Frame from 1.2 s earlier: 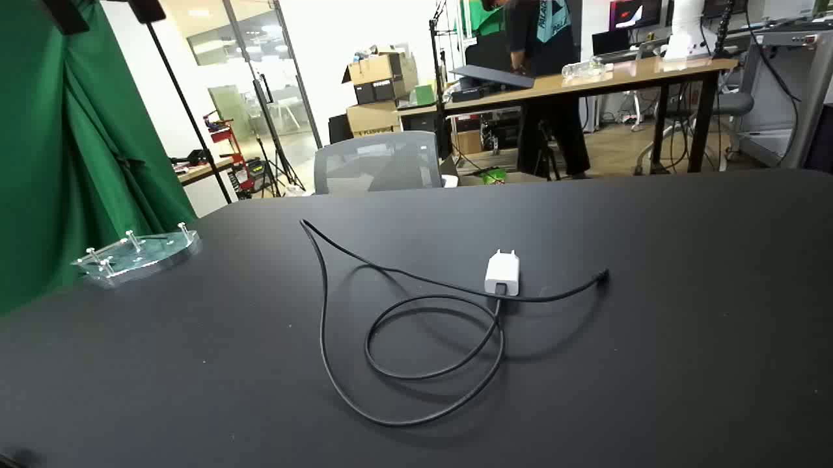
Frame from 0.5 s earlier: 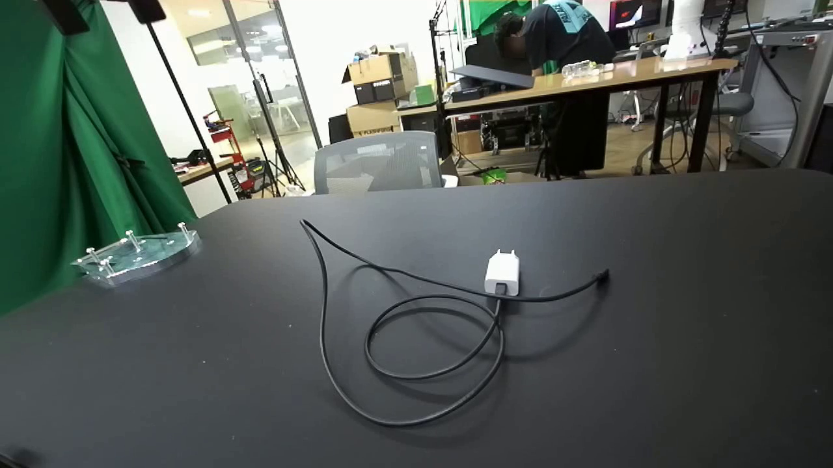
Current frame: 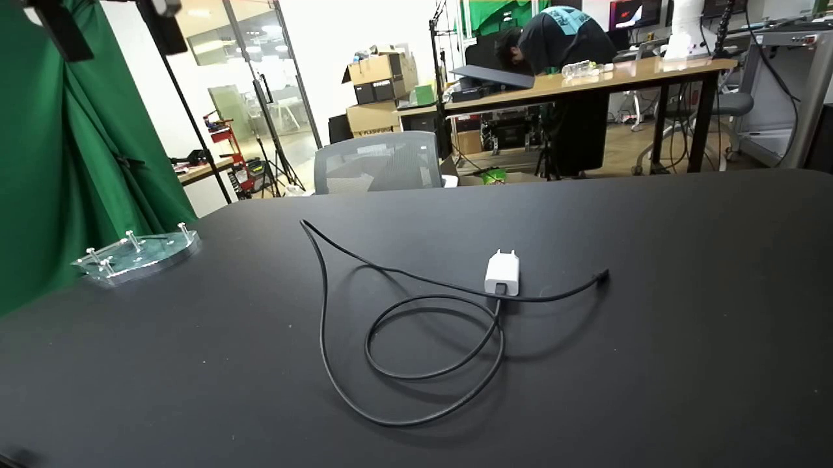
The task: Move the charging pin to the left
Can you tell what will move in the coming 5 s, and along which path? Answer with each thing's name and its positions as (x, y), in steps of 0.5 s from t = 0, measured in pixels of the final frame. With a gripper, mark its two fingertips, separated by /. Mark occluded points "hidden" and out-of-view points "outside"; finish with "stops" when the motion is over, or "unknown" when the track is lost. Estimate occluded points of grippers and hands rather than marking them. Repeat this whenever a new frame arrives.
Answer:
white charger with black cable: (437, 313) (437, 313) (437, 313) (437, 313) (437, 313) (437, 313) (429, 298) (419, 279) (409, 260) (408, 253) (401, 265)
gripper: (176, 51)/(86, 57) (313, 96)/(212, 118) (367, 102)/(283, 136) (341, 146)/(259, 175) (352, 200)/(282, 229) (359, 224)/(311, 246) (332, 236)/(318, 243) (314, 210)/(310, 212) (296, 135)/(293, 137) (297, 149)/(295, 151) (261, 198)/(259, 200)

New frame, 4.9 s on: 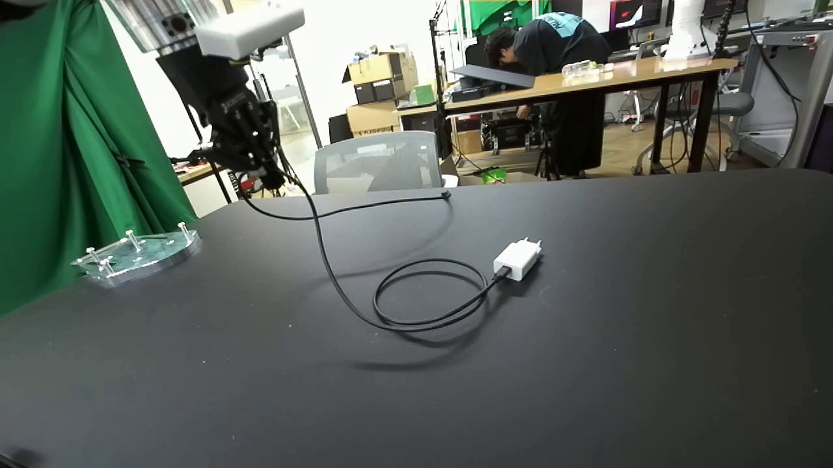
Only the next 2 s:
white charger with black cable: (405, 263) (389, 271) stops
gripper: (277, 183)/(275, 186) (233, 222)/(230, 224) (255, 227)/(245, 236) (290, 218)/(251, 244) (288, 183)/(210, 210)

